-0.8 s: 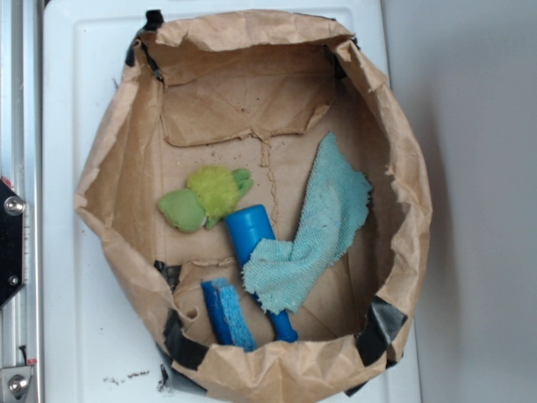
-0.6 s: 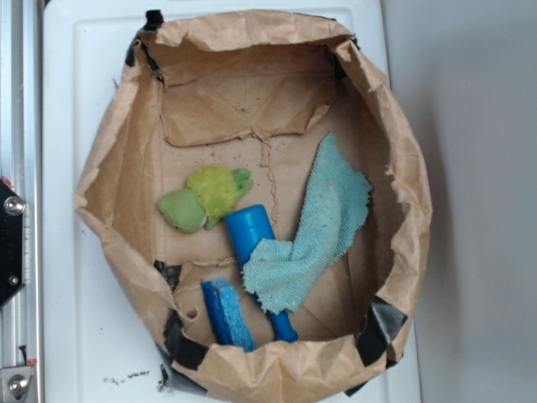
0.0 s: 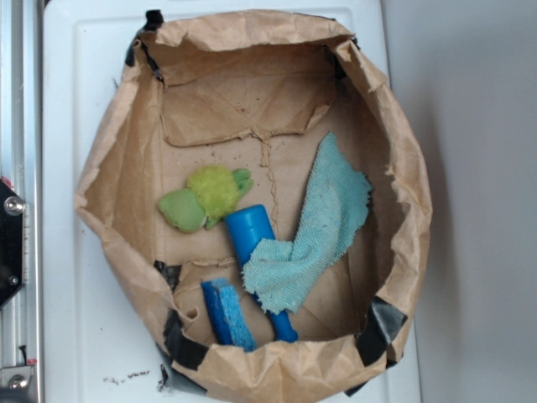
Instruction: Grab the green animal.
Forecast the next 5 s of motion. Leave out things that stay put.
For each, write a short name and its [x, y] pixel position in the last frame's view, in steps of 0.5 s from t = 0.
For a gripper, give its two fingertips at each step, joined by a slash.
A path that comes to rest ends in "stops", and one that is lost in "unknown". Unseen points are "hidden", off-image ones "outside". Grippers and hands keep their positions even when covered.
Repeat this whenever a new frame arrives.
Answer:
black robot gripper: outside [144, 290]/[164, 213] [187, 235]/[207, 161] [208, 207]/[228, 134] [203, 210]/[225, 139] [185, 218]/[212, 150] [201, 213]/[220, 151] [224, 209]/[232, 149] [217, 228]/[224, 166] [215, 226]/[220, 177] [223, 218]/[229, 187]

